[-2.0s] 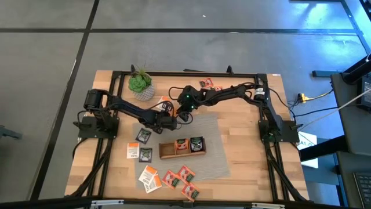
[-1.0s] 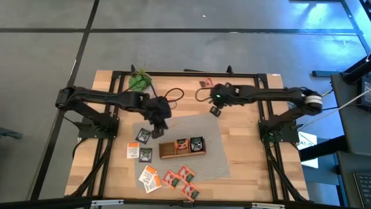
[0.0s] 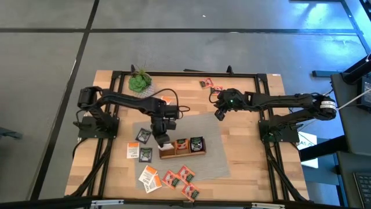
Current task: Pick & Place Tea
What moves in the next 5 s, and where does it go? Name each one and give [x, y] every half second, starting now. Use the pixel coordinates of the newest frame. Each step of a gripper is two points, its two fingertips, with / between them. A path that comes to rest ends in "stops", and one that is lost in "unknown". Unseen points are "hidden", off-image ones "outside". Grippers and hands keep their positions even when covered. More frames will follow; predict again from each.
robot's left gripper: [162, 147]/[162, 147] [163, 144]/[163, 144] [162, 143]/[162, 143] [161, 143]/[161, 143] [161, 142]/[162, 143] [163, 133]/[164, 134] [173, 112]/[174, 114] [189, 113]/[189, 115] [190, 119]/[189, 122] [189, 124]/[189, 126] [189, 125]/[189, 127]
robot's right gripper: [214, 105]/[215, 103] [214, 105]/[215, 103] [214, 105]/[215, 103] [214, 105]/[215, 103] [214, 105]/[215, 103] [214, 105]/[215, 103] [213, 104]/[215, 102] [216, 93]/[218, 91] [214, 87]/[219, 83] [213, 90]/[217, 86] [219, 99]/[223, 95]

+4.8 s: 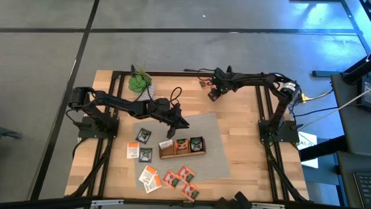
red tea bag: [216, 91] hidden hidden hidden hidden [228, 129] stops
robot's left gripper: [189, 125]/[189, 127] [189, 125]/[189, 127] [189, 126]/[189, 128] [193, 123]/[193, 125] [207, 125]/[207, 127] [211, 124]/[210, 127] [217, 125]/[217, 127] [221, 126]/[221, 128] [221, 126]/[220, 128] [219, 126]/[218, 128] [225, 123]/[224, 126]
robot's right gripper: [215, 94]/[219, 91] [222, 107]/[226, 103] [227, 123]/[231, 119] [231, 134]/[235, 131] [227, 133]/[231, 129] [229, 131]/[233, 128] [232, 132]/[235, 130] [232, 130]/[236, 128] stops

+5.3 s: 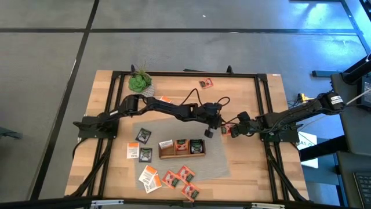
red tea bag: [227, 129] [227, 130] [225, 132] [224, 133] [223, 133] [223, 134] [224, 134] [224, 134] [224, 127] [224, 116] [220, 107]
robot's left gripper: [226, 123]/[225, 125] [226, 123]/[225, 125] [224, 127]/[223, 129] [222, 131]/[221, 133] [222, 131]/[221, 133] [221, 129]/[221, 130] [221, 130]/[221, 130] [221, 129]/[221, 129] [226, 121]/[226, 121] [213, 98]/[213, 98] [206, 104]/[206, 106]
robot's right gripper: [231, 129]/[234, 128] [230, 129]/[234, 127] [229, 129]/[233, 127] [230, 129]/[232, 128] [228, 132]/[231, 130] [228, 136]/[231, 135] [229, 134]/[231, 134] [230, 133]/[230, 133] [229, 130]/[229, 130] [231, 112]/[231, 112] [229, 103]/[229, 103]

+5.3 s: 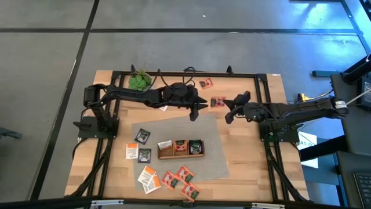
red tea bag: [218, 102] [216, 101] [214, 101] [214, 102] [212, 104] [210, 106] [202, 115] [188, 132] [182, 145] stops
robot's left gripper: [207, 102]/[208, 106] [207, 100]/[209, 103] [207, 101]/[209, 104] [205, 105]/[206, 108] [206, 104]/[207, 107] [207, 104]/[207, 105] [197, 113]/[197, 113] [181, 133]/[181, 133] [180, 142]/[180, 142] stops
robot's right gripper: [223, 101]/[223, 101] [220, 101]/[220, 101] [219, 100]/[219, 99] [220, 101]/[221, 101] [217, 103]/[217, 103] [217, 103]/[217, 103] [217, 113]/[220, 107] stops

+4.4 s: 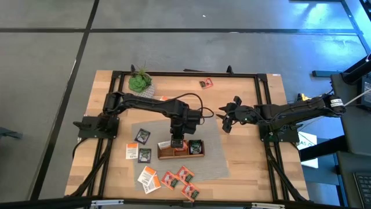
robot's left gripper: [178, 143]/[178, 143] [178, 143]/[178, 143] [178, 141]/[178, 143] [181, 140]/[180, 143] [184, 129]/[183, 132] [177, 105]/[179, 108] [176, 121]/[177, 124] [174, 128]/[175, 131] [170, 125]/[171, 128] [162, 124]/[164, 127] [162, 118]/[164, 121]
robot's right gripper: [216, 115]/[219, 109] [216, 115]/[219, 109] [216, 115]/[219, 109] [216, 115]/[219, 109] [216, 115]/[218, 109] [211, 111]/[213, 104] [211, 128]/[211, 122] [206, 123]/[208, 117] [203, 117]/[206, 112] [199, 110]/[203, 105] [207, 90]/[211, 86]

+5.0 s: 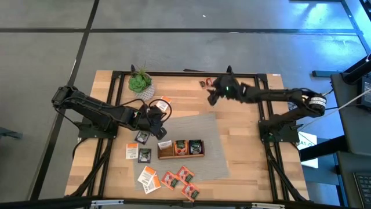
red tea bag: [206, 84] [206, 84] [207, 84] hidden hidden hidden [197, 106] stops
robot's left gripper: [162, 118]/[164, 121] [163, 118]/[165, 121] [163, 118]/[165, 121] [166, 118]/[168, 120] [176, 119]/[178, 121] [176, 105]/[177, 108] [177, 104]/[179, 107] [182, 106]/[183, 109] [186, 103]/[187, 106] [188, 104]/[189, 106] [189, 105]/[191, 108]
robot's right gripper: [207, 90]/[211, 86] [202, 85]/[205, 82] [206, 89]/[210, 85] [212, 99]/[215, 95] [204, 111]/[207, 107] [199, 113]/[201, 108] [194, 113]/[195, 108] [201, 104]/[203, 99] [201, 102]/[204, 99] [201, 104]/[205, 101] [202, 106]/[205, 103]

